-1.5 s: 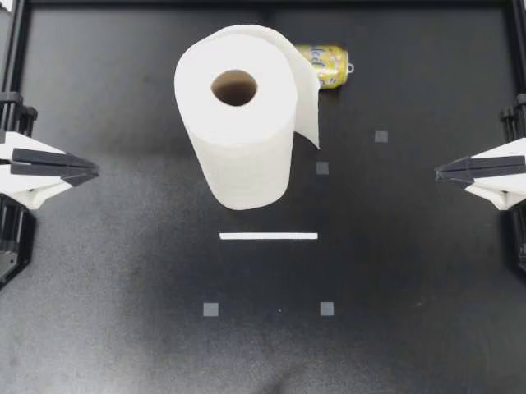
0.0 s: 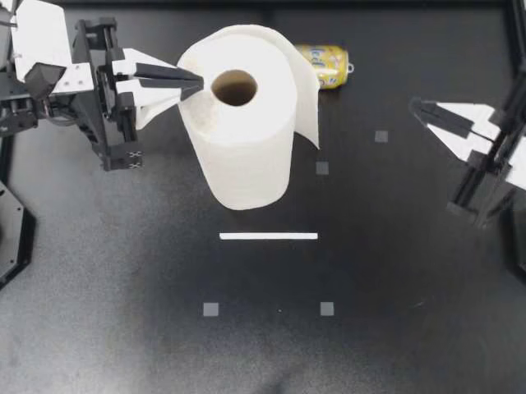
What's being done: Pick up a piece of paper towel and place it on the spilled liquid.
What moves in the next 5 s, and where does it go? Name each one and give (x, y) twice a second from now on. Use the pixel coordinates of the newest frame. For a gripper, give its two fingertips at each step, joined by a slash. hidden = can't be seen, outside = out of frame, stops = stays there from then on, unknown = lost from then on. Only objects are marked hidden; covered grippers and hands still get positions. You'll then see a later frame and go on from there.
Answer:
white paper towel sheet: (289, 89) (289, 89) (289, 89) (289, 89) (291, 87) (294, 86) (314, 85) (348, 83) (385, 88) (411, 96) (393, 117)
left gripper: (203, 80)/(203, 86) (203, 80)/(203, 86) (203, 80)/(203, 86) (203, 80)/(203, 86) (205, 80)/(205, 86) (205, 80)/(205, 86) (206, 78)/(206, 85) (208, 76)/(208, 83) (210, 75)/(210, 82) stops
right gripper: (413, 102)/(410, 108) (387, 92)/(373, 107) (361, 83)/(337, 106) (335, 74)/(300, 105) (320, 73)/(304, 87) (312, 75)/(308, 78) (340, 79)/(336, 83) (384, 80)/(381, 84) (419, 80)/(416, 84) (445, 81)/(442, 86) (433, 91)/(432, 95)

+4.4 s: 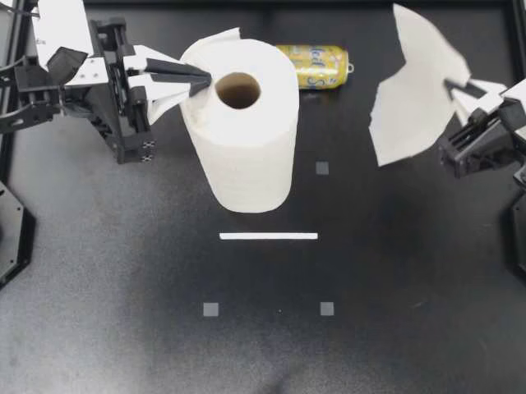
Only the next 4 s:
white paper towel sheet: (415, 92) (397, 112) (388, 123) (392, 115) (391, 97) (389, 86) (388, 85) (388, 89) (389, 93)
right gripper: (447, 80)/(445, 84) (435, 89)/(434, 93) (431, 88)/(430, 92) (432, 75)/(431, 79) (418, 62)/(417, 66) (403, 50)/(401, 54) (398, 43)/(395, 50) (397, 39)/(389, 51) (397, 35)/(385, 53)

